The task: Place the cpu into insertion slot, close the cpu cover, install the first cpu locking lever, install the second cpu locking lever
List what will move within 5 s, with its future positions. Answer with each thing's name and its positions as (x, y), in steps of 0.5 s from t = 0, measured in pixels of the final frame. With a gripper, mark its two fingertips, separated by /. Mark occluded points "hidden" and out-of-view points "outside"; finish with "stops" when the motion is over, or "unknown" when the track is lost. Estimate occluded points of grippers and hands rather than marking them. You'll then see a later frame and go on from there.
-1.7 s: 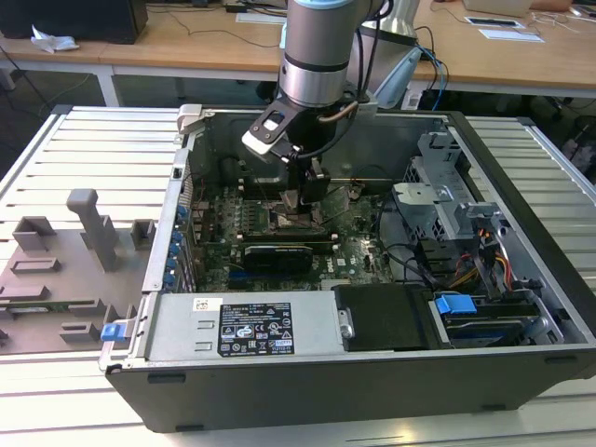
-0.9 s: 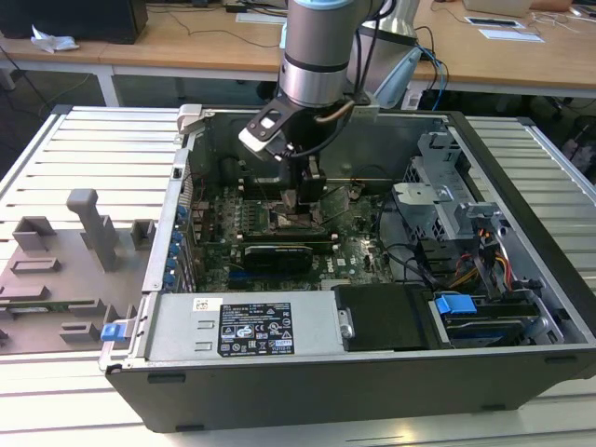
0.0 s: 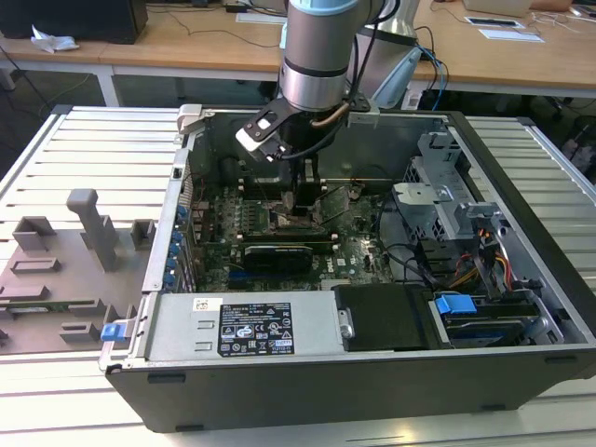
gripper: (299, 215)/(297, 196) (299, 217)/(297, 197) (299, 218)/(296, 199) (297, 220)/(295, 201) (295, 223)/(293, 204) stops

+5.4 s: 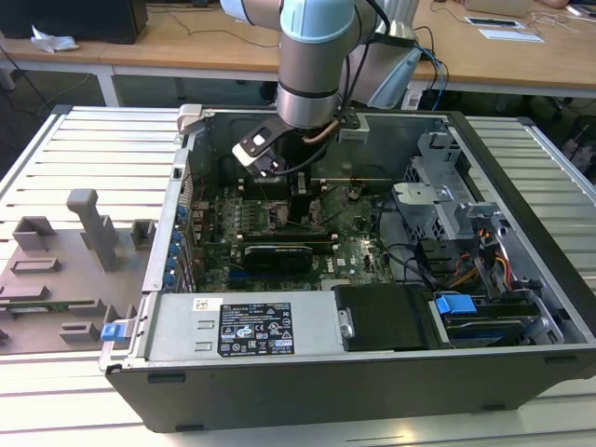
gripper: (294, 224)/(292, 202) (294, 222)/(292, 200) (293, 217)/(292, 206) (292, 211)/(292, 211) (292, 211)/(292, 210) (292, 208)/(292, 208) (293, 202)/(293, 202) (293, 196)/(293, 196) (294, 186)/(294, 185) (295, 179)/(295, 178) (295, 176)/(295, 176)

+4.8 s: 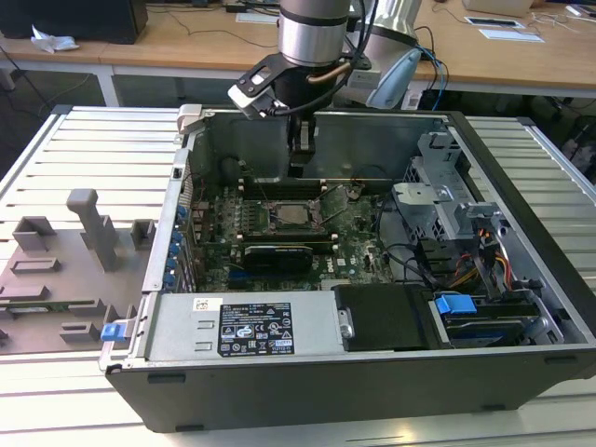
gripper: (295, 177)/(295, 176) (295, 176)/(295, 176) (295, 176)/(295, 176) (295, 176)/(295, 176) (302, 176)/(302, 176) (311, 177)/(311, 176) (318, 177)/(318, 177) (324, 177)/(324, 177) (329, 177)/(329, 177) (334, 178)/(334, 177) (339, 178)/(339, 178)

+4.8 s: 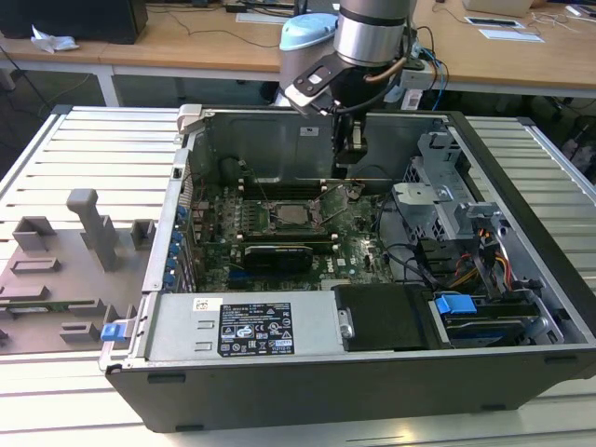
gripper: (337, 178)/(337, 178) (343, 178)/(343, 178) (350, 178)/(350, 178) (359, 178)/(359, 178) (366, 178)/(366, 178) (371, 178)/(371, 178) (378, 178)/(378, 178) (384, 178)/(384, 178) (382, 178)/(382, 178) (381, 182)/(381, 181) (380, 183)/(380, 183)

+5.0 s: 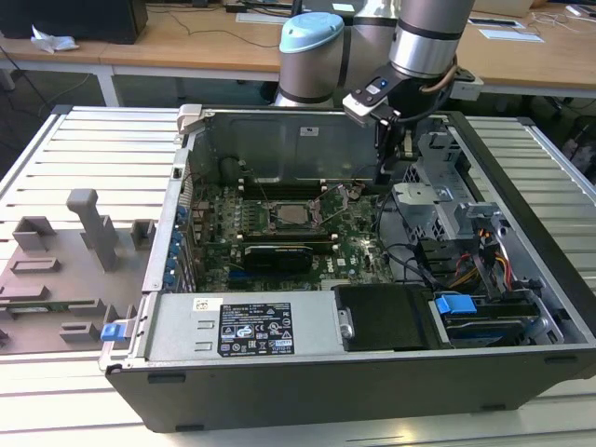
metal CPU socket cover: (332, 204) (332, 204) (332, 204) (331, 204) (328, 203) (325, 201) (322, 200) (319, 199) (317, 199) (314, 198) (308, 202)
gripper: (380, 183)/(380, 183) (379, 188)/(379, 188) (378, 192)/(377, 192) (376, 197)/(375, 197) (365, 198)/(365, 198) (357, 198)/(357, 198) (345, 199)/(345, 198) (337, 199)/(337, 198) (331, 199)/(331, 198) (327, 199)/(327, 198) (323, 199)/(323, 199)

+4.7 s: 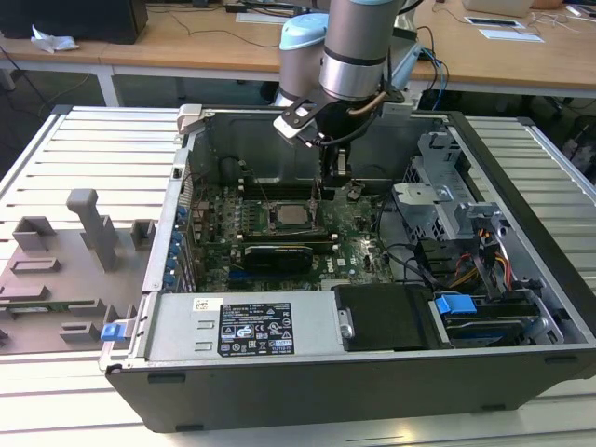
metal CPU socket cover: (313, 198) (305, 204) (298, 211) (293, 214) stops
gripper: (326, 199)/(326, 198) (320, 199)/(320, 199) (316, 199)/(316, 199) (311, 199)/(311, 199) (306, 199)/(306, 199) (303, 199)/(303, 199) (299, 200)/(299, 199) (295, 200)/(295, 200) (291, 200)/(291, 200) (287, 201)/(287, 200) (284, 201)/(284, 201)

